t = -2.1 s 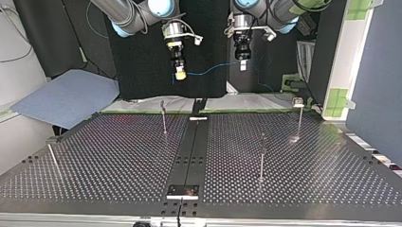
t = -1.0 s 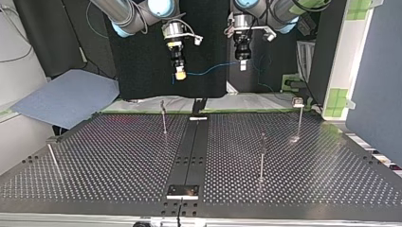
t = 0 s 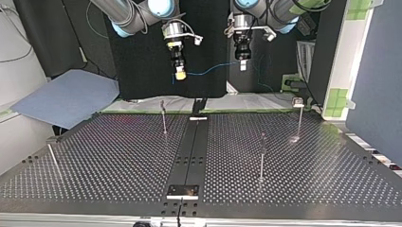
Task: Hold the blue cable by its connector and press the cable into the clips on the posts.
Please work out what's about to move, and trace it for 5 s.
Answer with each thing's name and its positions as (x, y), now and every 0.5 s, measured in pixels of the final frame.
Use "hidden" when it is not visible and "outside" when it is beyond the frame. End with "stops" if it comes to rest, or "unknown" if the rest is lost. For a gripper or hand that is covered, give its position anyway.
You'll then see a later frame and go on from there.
blue cable: (237, 65) (237, 65) (237, 65) (237, 65) (237, 65) (237, 65) (238, 64) (239, 62) (240, 61) (242, 65) (244, 74)
robot's left gripper: (243, 69) (243, 69) (243, 69) (243, 69) (243, 69) (243, 69) (244, 69) (248, 63) (249, 61) (253, 65) (256, 80)
robot's right gripper: (181, 74) (181, 74) (181, 74) (181, 74) (181, 74) (181, 74) (181, 74) (185, 71) (184, 68) (187, 75) (190, 90)

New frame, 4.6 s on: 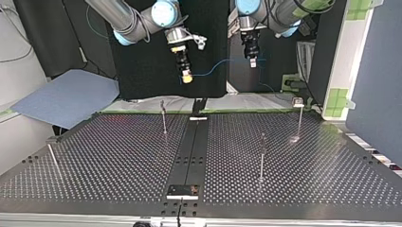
blue cable: (242, 65) (244, 75) (247, 86) (249, 96) (251, 102) (253, 104) (254, 106) (257, 108) (259, 113) (259, 118) (259, 122)
robot's left gripper: (254, 66) (257, 83) (266, 96) (269, 108) (269, 119) (270, 119) (278, 115) (281, 116) (289, 127) (285, 133) (286, 142)
robot's right gripper: (188, 77) (190, 92) (191, 101) (192, 107) (192, 111) (191, 114) (192, 119) (196, 124) (198, 130) (197, 134) (197, 136)

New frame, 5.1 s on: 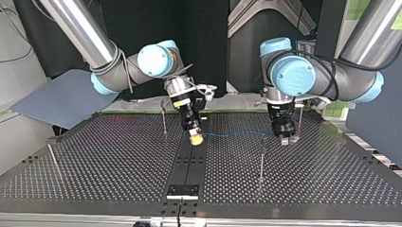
blue cable: (259, 122) (260, 124) (260, 127) (261, 129) (261, 131) (259, 131) (258, 131) (258, 131) (258, 129) stops
robot's left gripper: (285, 144) (288, 147) (285, 152) (284, 156) (292, 164) (286, 166) (286, 166) (288, 166) (289, 156) (286, 136) (283, 134)
robot's right gripper: (198, 137) (199, 139) (201, 142) (199, 148) (196, 150) (191, 153) (187, 156) (188, 155) stops

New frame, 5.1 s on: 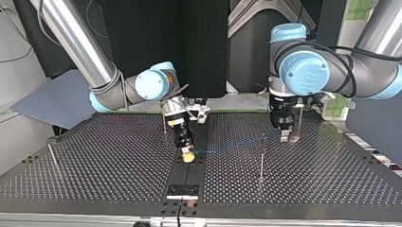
robot's left gripper: (282, 134) (275, 133) (272, 131) (269, 131) (269, 132) (263, 135) (254, 137) (251, 148) (251, 155) stops

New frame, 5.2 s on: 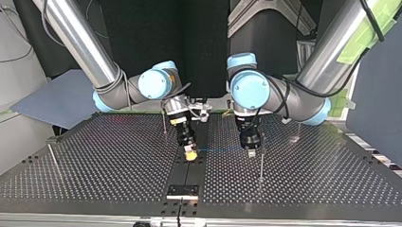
blue cable: (259, 131) (258, 130) (255, 127) (252, 122) (248, 118) (245, 116) (243, 114) (242, 113) (237, 113) (233, 114) (230, 115)
robot's left gripper: (252, 155) (249, 154) (235, 142) (232, 128) (223, 118) (215, 111) (210, 103) (204, 97) (197, 95) (187, 95) (180, 98)
robot's right gripper: (192, 152) (192, 151) (185, 141) (184, 120) (179, 112) (177, 105) (172, 97) (167, 88) (159, 90) (147, 91) (145, 96)

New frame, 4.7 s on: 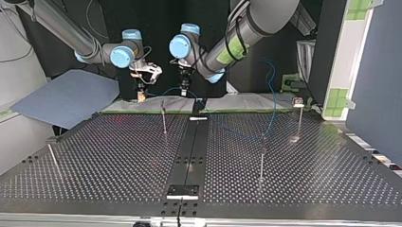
blue cable: (231, 114) (228, 116) (227, 116) (227, 116) (226, 116) (222, 119) (223, 119) (223, 120) (223, 121) stops
robot's left gripper: (184, 95) (179, 100) (180, 99) (180, 100) (176, 100) (169, 109) (171, 111) (174, 113) (174, 120) (177, 124) (178, 125)
robot's right gripper: (143, 94) (145, 96) (147, 98) (143, 99) (135, 101) (132, 103) (131, 103) (131, 105) (130, 107) (128, 111) (126, 114)

